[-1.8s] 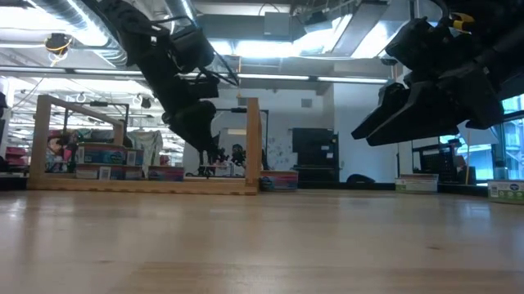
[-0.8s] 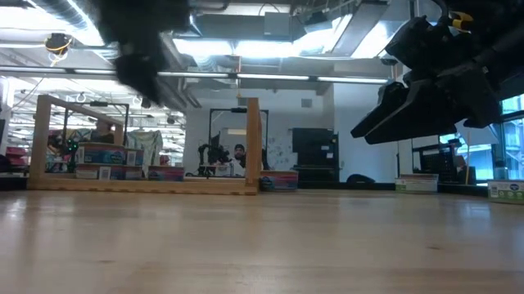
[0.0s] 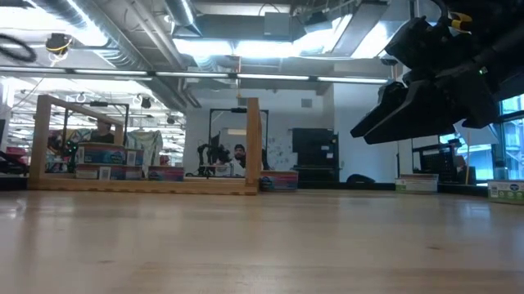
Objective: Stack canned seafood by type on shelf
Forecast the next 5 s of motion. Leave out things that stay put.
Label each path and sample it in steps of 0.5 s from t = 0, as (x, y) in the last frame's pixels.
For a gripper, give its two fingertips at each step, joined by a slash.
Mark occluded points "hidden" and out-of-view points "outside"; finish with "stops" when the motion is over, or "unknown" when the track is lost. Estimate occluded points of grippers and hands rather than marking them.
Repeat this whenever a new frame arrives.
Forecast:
blue and pink salmon can: hidden hidden hidden (125, 188) (210, 188) (210, 188) (210, 188) (210, 184) (212, 179) (214, 179) (213, 173)
robot's left gripper: outside outside outside (156, 170)/(155, 165) (227, 123)/(232, 109) (205, 142)/(204, 141) (202, 155)/(202, 154) (188, 176)/(188, 176) (189, 181)/(189, 181) (192, 179)/(192, 179) (194, 176)/(194, 176)
robot's right gripper: (364, 141)/(351, 135) (364, 141)/(351, 135) (362, 139)/(350, 134) (363, 139)/(350, 133) (361, 136)/(348, 130) (349, 79)/(332, 90) (331, 94)/(312, 99) (260, 171)/(242, 139) (241, 202)/(220, 155) (251, 221)/(224, 178) (226, 199)/(215, 171)

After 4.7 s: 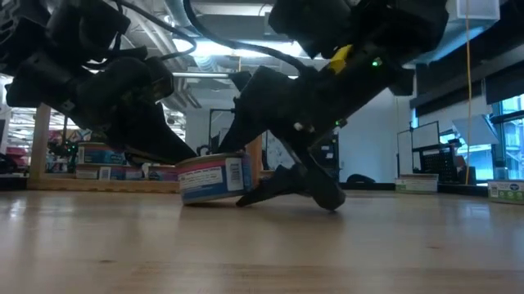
blue and pink salmon can: (215, 179) (213, 171) (309, 163) (284, 133) (254, 110) (199, 119) (157, 128) (163, 138) (166, 150) (166, 157) (166, 158)
robot's left gripper: (192, 178)/(192, 178) (199, 169)/(199, 169) (223, 150)/(224, 145) (263, 106)/(263, 110) (264, 106)/(264, 110) (226, 99)/(225, 101) (149, 127)/(152, 135) (165, 128)/(169, 138) (165, 146)/(168, 158) (169, 139)/(174, 151) (184, 136)/(191, 140)
robot's right gripper: (241, 212)/(219, 171) (234, 196)/(223, 170) (328, 170)/(310, 151) (293, 126)/(286, 117) (270, 103)/(266, 98) (330, 77)/(309, 72) (356, 137)/(336, 124) (355, 146)/(340, 134) (353, 145)/(339, 134) (351, 145)/(338, 133) (348, 143)/(338, 130)

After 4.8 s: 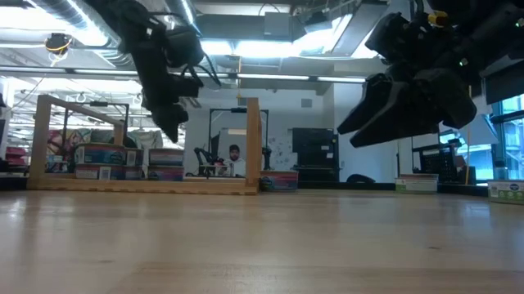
blue and pink salmon can: (278, 181) (278, 181) (278, 181) (278, 181) (280, 181) (285, 182) (266, 184) (248, 185) (233, 187) stops
robot's left gripper: (171, 131)/(177, 142) (202, 121)/(207, 117) (196, 142)/(197, 127) (216, 159)/(221, 151) (218, 160)/(224, 151) (218, 160)/(225, 150) (218, 159)/(225, 150) (220, 159)/(229, 151) (220, 160)/(231, 151) (228, 166)/(234, 155) (246, 140)/(246, 139)
robot's right gripper: (351, 144)/(338, 132) (333, 140)/(332, 130) (304, 134)/(311, 133) (295, 117)/(296, 117) (280, 164)/(280, 164) (304, 185)/(304, 185) (312, 191)/(312, 190) (292, 190)/(292, 190) (244, 133)/(244, 132) (317, 133)/(315, 133) (306, 126)/(304, 126)

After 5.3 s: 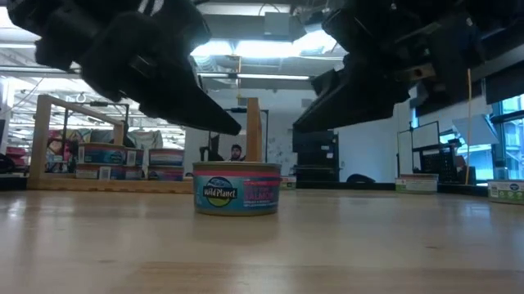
blue and pink salmon can: (237, 189) (240, 189) (244, 179) (246, 178) (244, 177) (250, 172) (291, 165) (284, 140) (266, 120) (229, 109) (180, 120)
robot's left gripper: (239, 130)/(238, 130) (233, 167)/(233, 167) (226, 185)/(226, 185) (229, 181)/(229, 181) (230, 178)/(230, 178) (234, 170)/(235, 167) (238, 152)/(235, 157) (248, 140)/(246, 153) (259, 118)/(257, 126) (240, 95)/(239, 103) (173, 117)/(176, 125)
robot's right gripper: (300, 129)/(295, 129) (292, 138)/(267, 138) (275, 175)/(256, 145) (287, 194)/(262, 157) (264, 203)/(242, 167) (269, 198)/(253, 170) (331, 173)/(316, 156) (293, 141)/(287, 130) (271, 116)/(267, 109) (337, 114)/(311, 94) (363, 146)/(332, 127)

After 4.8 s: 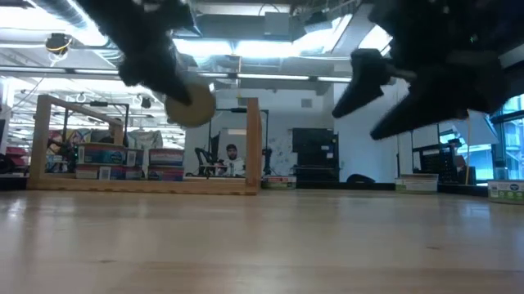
blue and pink salmon can: (190, 100) (162, 153) (151, 172) stops
robot's left gripper: (190, 97)/(191, 104) (160, 147)/(163, 157) (146, 164)/(148, 176) (139, 163)/(141, 182) (158, 129)/(166, 147) (147, 131)/(154, 134) (174, 116)/(175, 95) (253, 151)/(269, 133) (244, 202)/(263, 200) stops
robot's right gripper: (370, 140)/(334, 120) (367, 152)/(336, 134) (369, 155)/(338, 136) (367, 152)/(337, 135) (366, 151)/(336, 133) (366, 150)/(336, 133) (359, 139)/(334, 130) (349, 136)/(354, 118) (385, 141)/(386, 138) (408, 157)/(409, 157) (413, 177)/(413, 177)

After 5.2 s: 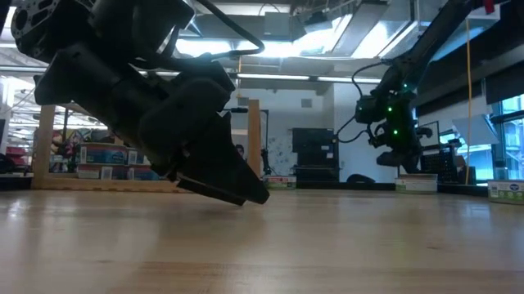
blue and pink salmon can: (419, 183) (373, 183) (341, 185) (283, 186) (224, 186) (225, 186) (231, 186) (234, 183) (234, 181) (229, 176) (275, 166)
robot's left gripper: (245, 201)/(265, 198) (245, 201)/(265, 198) (245, 202)/(265, 197) (236, 201)/(249, 194) (225, 91)/(229, 55) (217, 144)/(217, 144) (214, 160)/(214, 160) (211, 184)/(211, 184) (213, 183)/(213, 183) (215, 180)/(215, 180) (230, 143)/(231, 142)
robot's right gripper: (408, 177)/(408, 177) (367, 180)/(367, 180) (337, 183)/(337, 182) (274, 191)/(274, 191) (219, 92)/(219, 92) (281, 97)/(280, 97) (254, 105)/(251, 108) (270, 172)/(247, 146) (269, 206)/(243, 163) (244, 202)/(230, 175) (291, 178)/(275, 155)

